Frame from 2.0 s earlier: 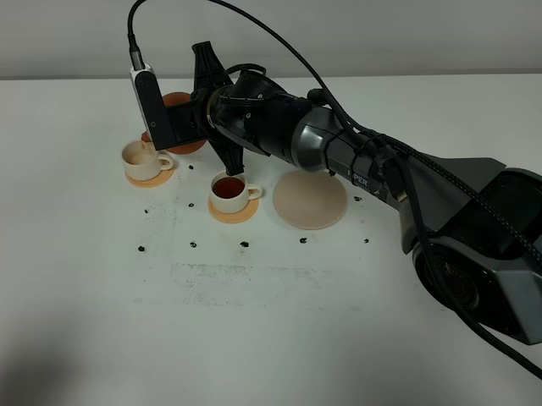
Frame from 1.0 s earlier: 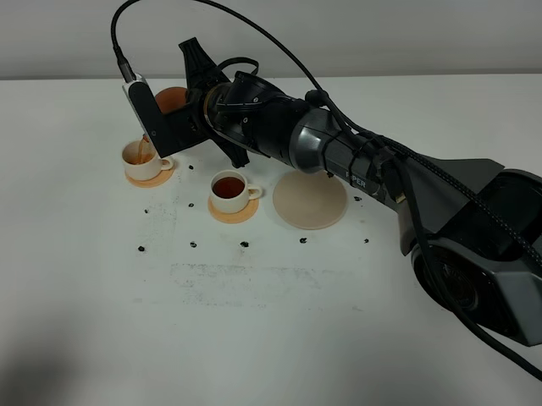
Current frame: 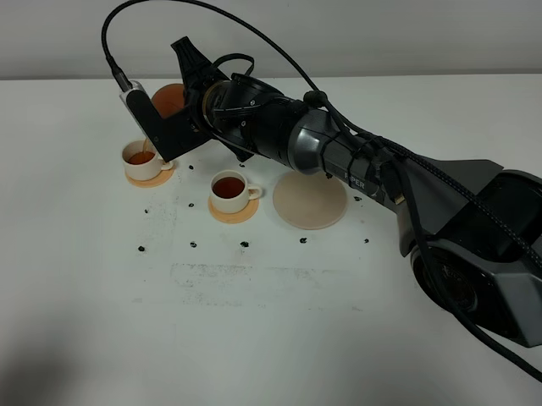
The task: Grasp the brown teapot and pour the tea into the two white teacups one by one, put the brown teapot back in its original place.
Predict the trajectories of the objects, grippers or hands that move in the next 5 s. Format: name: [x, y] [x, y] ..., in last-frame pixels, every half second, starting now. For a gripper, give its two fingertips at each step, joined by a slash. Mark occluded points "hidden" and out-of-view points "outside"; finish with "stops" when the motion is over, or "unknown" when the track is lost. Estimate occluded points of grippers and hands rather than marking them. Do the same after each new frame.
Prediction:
brown teapot: [175, 115] [174, 114] [173, 113] [173, 112] [172, 112] [172, 112] [173, 117] [171, 117] [148, 114] [117, 144] [120, 183]
black robot gripper: [207, 112]/[200, 101] [207, 109]/[199, 100] [206, 107]/[197, 98] [205, 105]/[196, 96] [204, 104]/[195, 96] [204, 104]/[195, 96] [205, 112]/[196, 103] [205, 117]/[198, 106] [183, 123]/[182, 110] [150, 162]/[155, 149] [149, 202]/[157, 190]

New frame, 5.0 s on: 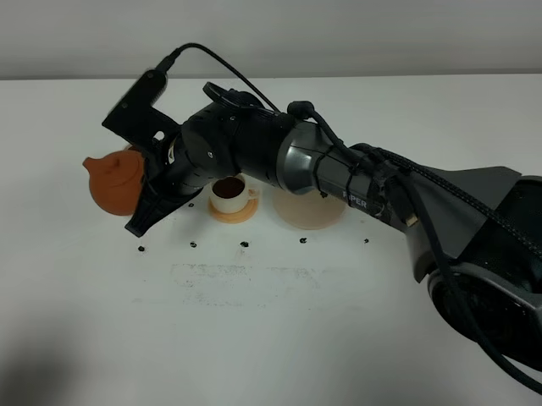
brown teapot: [120, 183] [128, 201] [136, 193] [193, 158] [293, 175] [303, 186] [308, 189] stops
black robot gripper: [149, 202]/[157, 190] [155, 221]/[163, 209] [163, 213]/[170, 202] [217, 184]/[227, 173] [310, 204]/[322, 198] [319, 213]/[330, 207] [323, 215]/[335, 209] [324, 197]/[335, 185] [343, 156]/[352, 122] [481, 173]/[488, 101] outside

